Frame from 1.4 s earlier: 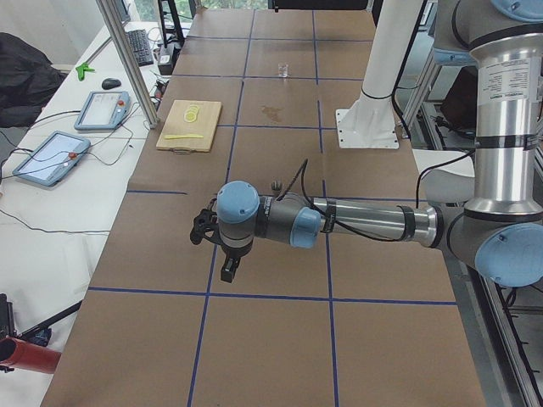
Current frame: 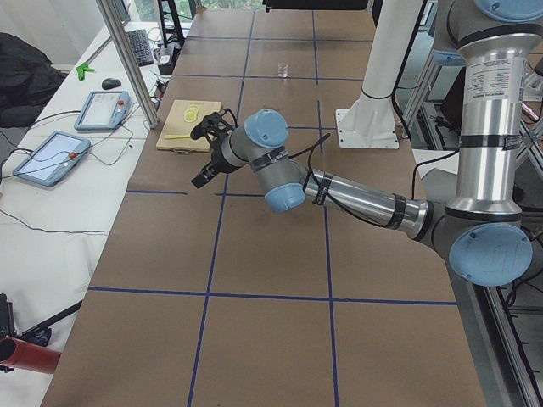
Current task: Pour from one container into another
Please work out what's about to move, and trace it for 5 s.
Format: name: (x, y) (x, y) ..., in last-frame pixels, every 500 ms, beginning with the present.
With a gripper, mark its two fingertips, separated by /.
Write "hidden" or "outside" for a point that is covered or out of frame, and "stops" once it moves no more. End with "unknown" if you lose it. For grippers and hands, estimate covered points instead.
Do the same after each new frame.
robot's left gripper: (195, 185)/(216, 166) (214, 162)/(229, 142) (229, 158)/(237, 137) (241, 167)/(245, 148) (250, 181)/(252, 163) (260, 188)/(262, 170) (265, 192)/(268, 173) (269, 197)/(272, 179) (270, 201)/(273, 183) (271, 202)/(274, 187) (271, 202)/(274, 189)

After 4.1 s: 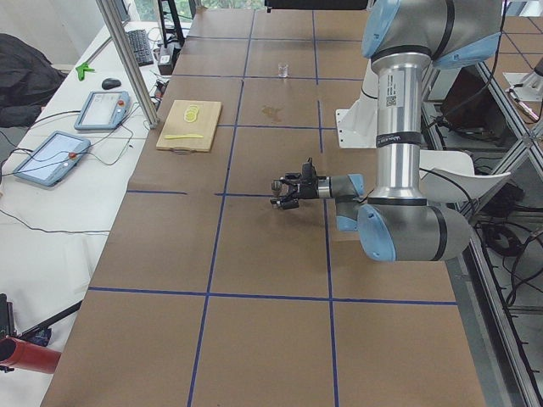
steel jigger: (277, 194) (277, 194) (277, 194) (277, 194) (277, 194) (277, 194) (277, 194) (277, 187) (278, 179) (278, 171) hidden
robot's left gripper: (271, 202)/(274, 184) (271, 202)/(274, 188) (272, 203)/(274, 189) (272, 202)/(274, 189) (271, 203)/(274, 192) (271, 204)/(274, 192) (271, 202)/(273, 192) (271, 199)/(272, 195) (271, 191)/(272, 187) (274, 172)/(276, 169) (270, 154)/(274, 152)

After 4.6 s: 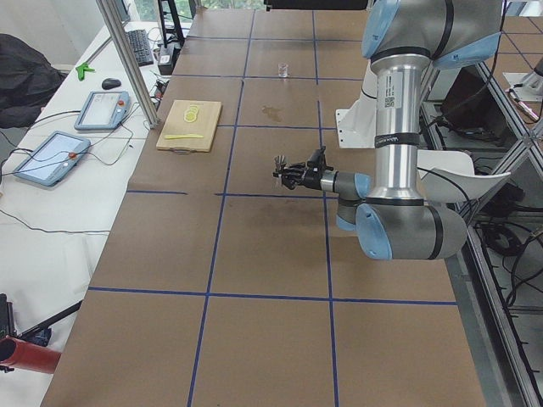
robot's left gripper: (274, 170)/(277, 167) (268, 153)/(272, 151) (251, 133)/(256, 133) (250, 102)/(255, 102) (261, 83)/(265, 83) stops
robot's right gripper: (267, 13)/(265, 7) (267, 13)/(265, 7) (267, 13)/(265, 7) (266, 13)/(264, 7) (266, 13)/(264, 6) (262, 8)/(262, 3) (263, 17)/(264, 12) (265, 32)/(269, 26) (268, 45)/(272, 38) (273, 54)/(276, 46) (273, 61)/(276, 52)

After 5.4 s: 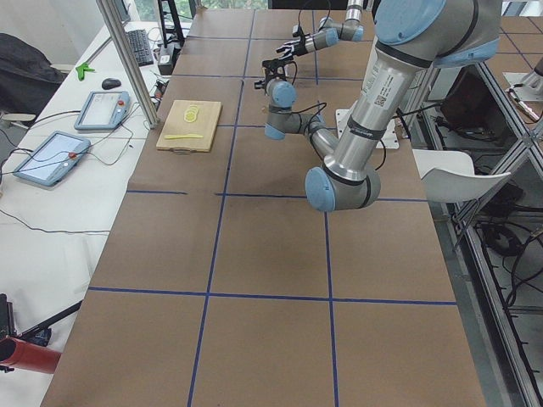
robot's right gripper: (273, 62)/(275, 53) (275, 66)/(277, 57) (274, 71)/(276, 62) (275, 73)/(276, 63) (276, 75)/(278, 65) (277, 75)/(278, 66) (277, 76)/(278, 66) (278, 76)/(279, 66) (277, 75)/(278, 68) (277, 74)/(277, 68) (275, 69)/(276, 64)

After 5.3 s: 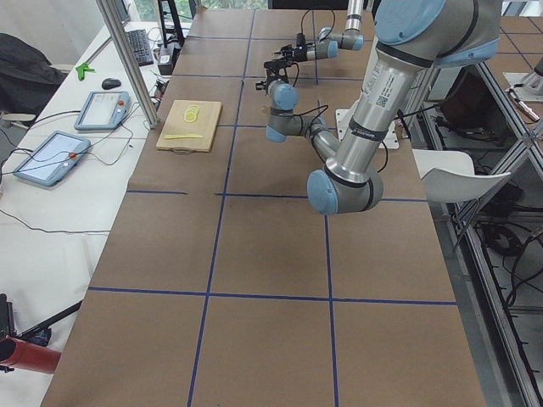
small clear glass cup: (279, 55) (274, 53) (271, 53) (270, 53) (268, 55) (267, 56) (262, 55) stops
robot's left gripper: (265, 83)/(270, 82) (266, 83)/(271, 83) (266, 85)/(271, 86) (265, 95)/(269, 95) (264, 97)/(269, 97) (264, 97)/(268, 97) (264, 97)/(268, 97) (267, 94)/(272, 93) stops
robot's right gripper: (272, 64)/(272, 58) (266, 59)/(267, 53) (265, 61)/(265, 53) (266, 58)/(266, 50) (266, 60)/(265, 52) (262, 65)/(261, 55) (257, 62)/(255, 53) stops

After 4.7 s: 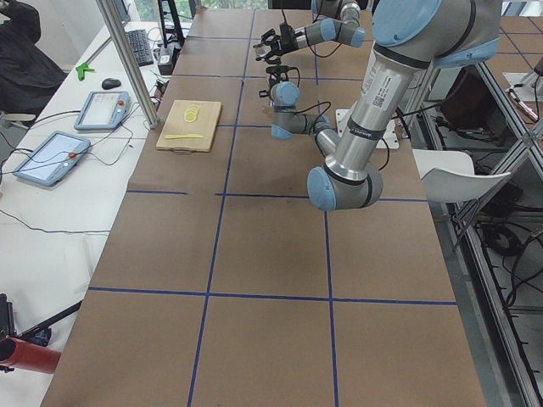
robot's right gripper: (254, 60)/(252, 49) (258, 62)/(256, 50) (260, 64)/(257, 53) (262, 64)/(259, 53) (261, 64)/(259, 52) (261, 64)/(259, 53) (260, 63)/(258, 51) (260, 62)/(258, 51) (260, 62)/(258, 51) (261, 62)/(259, 50) (265, 55)/(264, 48)

